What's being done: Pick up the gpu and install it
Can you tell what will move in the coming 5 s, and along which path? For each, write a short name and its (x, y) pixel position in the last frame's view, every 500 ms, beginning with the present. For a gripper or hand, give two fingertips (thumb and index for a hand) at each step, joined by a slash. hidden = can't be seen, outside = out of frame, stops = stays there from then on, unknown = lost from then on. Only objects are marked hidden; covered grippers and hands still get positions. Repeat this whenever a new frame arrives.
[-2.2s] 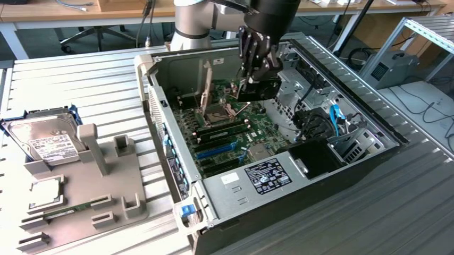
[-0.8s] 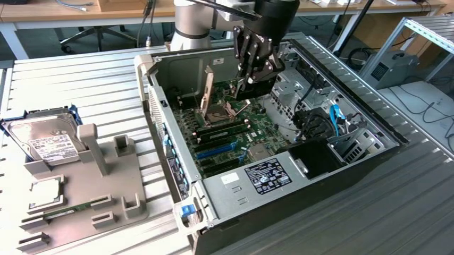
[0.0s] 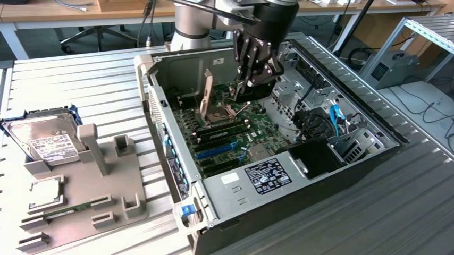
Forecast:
graphics card with black fan: (239, 93) (239, 95) (239, 98) (240, 100) (240, 101) (240, 103) (239, 104) (239, 106) (237, 107) (235, 109) (233, 112)
gripper: (242, 85)/(246, 91) (243, 88)/(246, 94) (243, 90)/(247, 95) (243, 92)/(247, 97) (243, 93)/(247, 99) (243, 95)/(246, 100) (242, 96)/(246, 102) (242, 98)/(246, 103) (240, 99)/(244, 105) (239, 101)/(242, 107) (237, 103)/(240, 108)

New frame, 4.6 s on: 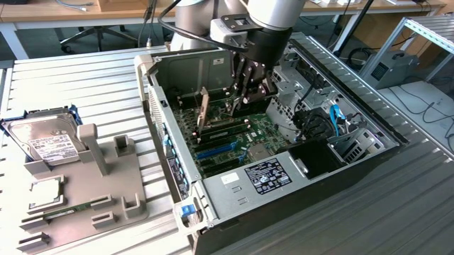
graphics card with black fan: (235, 110) (233, 112) (231, 114) (230, 116) (229, 118) (228, 121) (226, 124) (224, 127) (223, 130) (223, 132) (222, 135)
gripper: (238, 101)/(242, 107) (236, 103)/(240, 109) (234, 105)/(238, 111) (232, 108)/(236, 113) (230, 110)/(234, 116) (229, 113)/(232, 119) (228, 117)/(231, 123) (227, 120)/(230, 126) (226, 123)/(230, 129) (225, 126)/(228, 132) (223, 128)/(227, 134)

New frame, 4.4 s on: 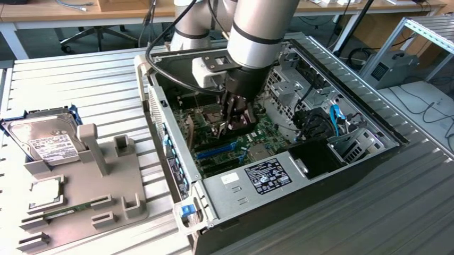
graphics card with black fan: (223, 132) (222, 134) (221, 136) (220, 139) (219, 141) (217, 142) stops
human hand: outside outside outside outside outside outside outside outside (450, 196)/(453, 186) (445, 191)/(450, 174) (444, 191)/(450, 172)
gripper: (225, 125)/(228, 131) (223, 128)/(227, 133) (222, 130)/(226, 135) (222, 132)/(225, 137) (221, 134)/(224, 140) (216, 136)/(219, 142) stops

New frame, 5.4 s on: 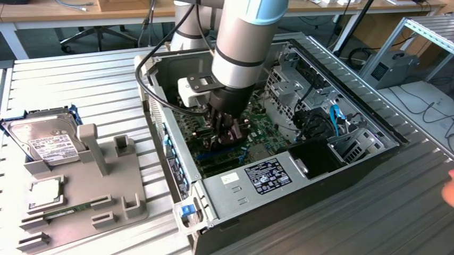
gripper: (215, 138)/(218, 144) (215, 140)/(218, 146) (215, 140)/(218, 146) (215, 140)/(218, 146) (213, 138)/(219, 148) (214, 134)/(220, 145) (214, 128)/(220, 139) (218, 130)/(221, 134) (226, 130)/(226, 130) stops

